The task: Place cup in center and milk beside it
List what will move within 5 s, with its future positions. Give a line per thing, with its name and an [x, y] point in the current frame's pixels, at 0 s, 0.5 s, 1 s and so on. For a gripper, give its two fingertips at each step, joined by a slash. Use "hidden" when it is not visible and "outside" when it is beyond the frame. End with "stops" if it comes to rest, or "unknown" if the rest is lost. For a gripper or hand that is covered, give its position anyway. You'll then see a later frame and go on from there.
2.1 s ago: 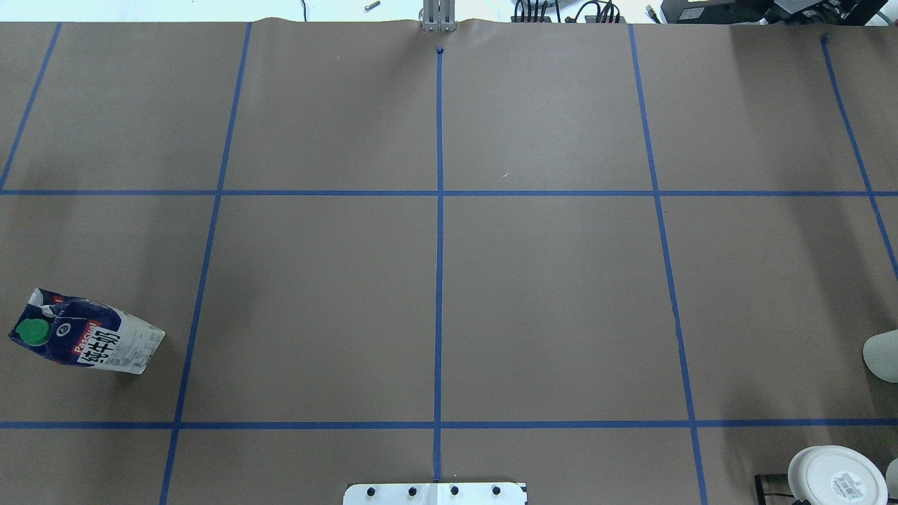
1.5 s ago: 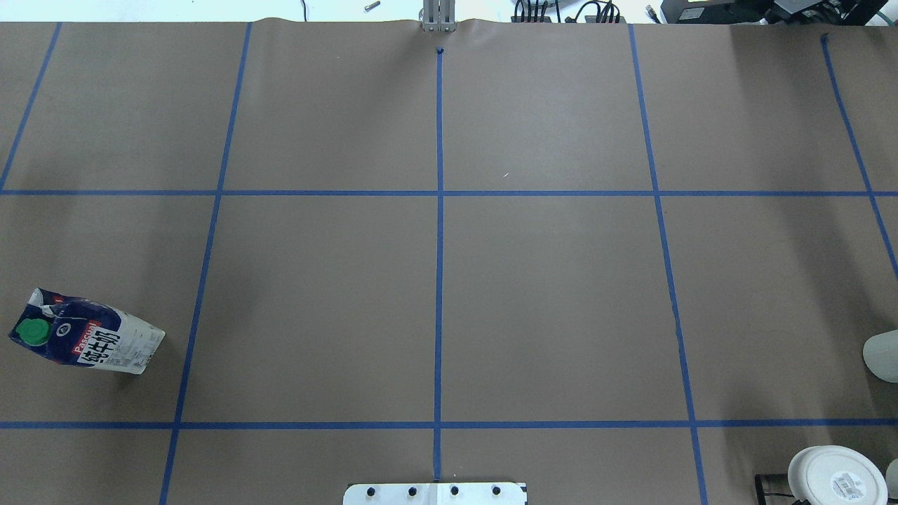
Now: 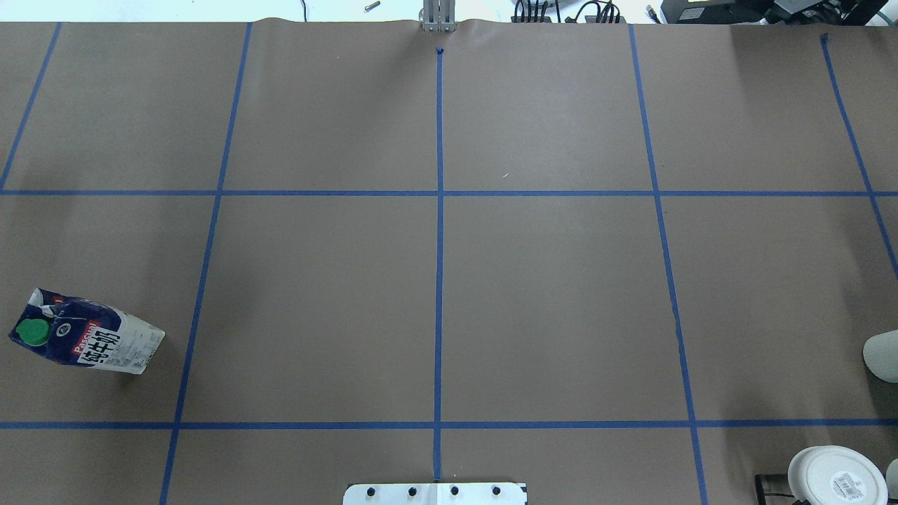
white mug: [890, 355] [887, 351] [838, 292] [772, 209] [657, 152] [524, 145] [481, 160] [464, 179] stops
robot's left gripper: outside outside outside outside outside outside outside outside outside outside outside/[33, 272]
robot's right gripper: outside outside outside [816, 218]/[818, 218] [685, 140]/[688, 139] [542, 136]/[544, 136] [489, 161]/[491, 160] [481, 183]/[484, 182] [466, 156]/[507, 149] [519, 111]/[572, 110] [586, 109]/[638, 111]

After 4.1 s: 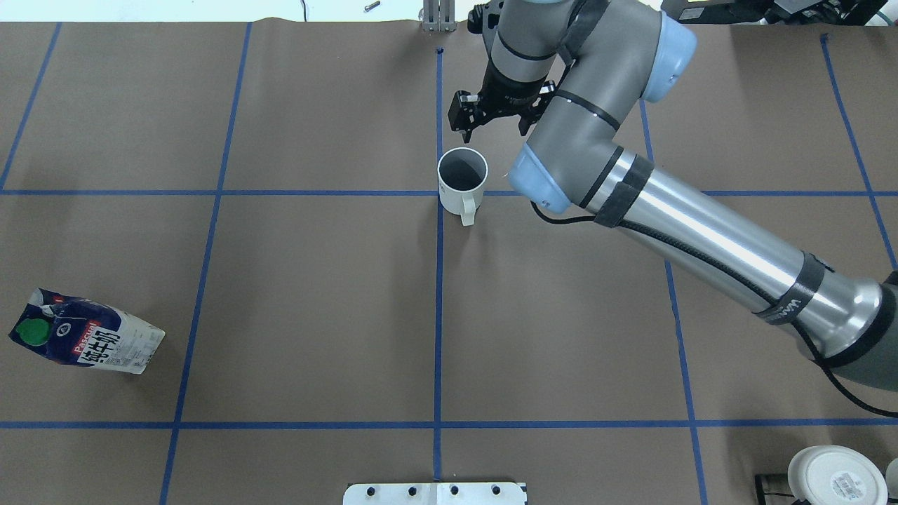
blue and white milk carton: [88, 334] [88, 334] [88, 334] [88, 334] [88, 334] [88, 334] [90, 331] [107, 314] [201, 250] [301, 207] [393, 167]
robot's left gripper: outside outside outside/[45, 289] outside/[51, 313] outside/[57, 331] [9, 323]/[66, 344] [28, 330]/[60, 342] [46, 308]/[75, 318] [156, 231]/[188, 238] [269, 172]/[301, 175] [372, 146]/[401, 146]
robot's right gripper: [469, 140]/[519, 134] [536, 107]/[588, 107] [600, 111]/[652, 114] [619, 118]/[671, 121] [623, 121]/[674, 124] [624, 123]/[676, 125] [624, 122]/[675, 125] [624, 120]/[676, 123] [627, 118]/[679, 122] [643, 126]/[695, 130] [650, 130]/[702, 134]

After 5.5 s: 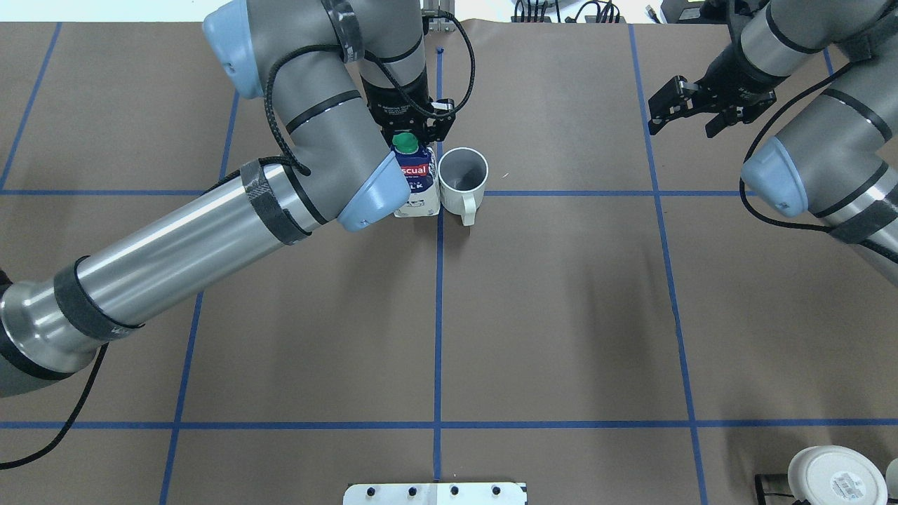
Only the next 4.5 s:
robot's left gripper: [395, 155]/[423, 154] [400, 165]/[429, 162] [335, 137]/[398, 135] [138, 121]/[206, 130] outside/[11, 131] outside outside outside outside outside
robot's right gripper: [653, 131]/[705, 134] [654, 129]/[706, 132] [657, 129]/[709, 132] [703, 141]/[756, 143] [833, 154]/[888, 154] outside outside outside outside outside

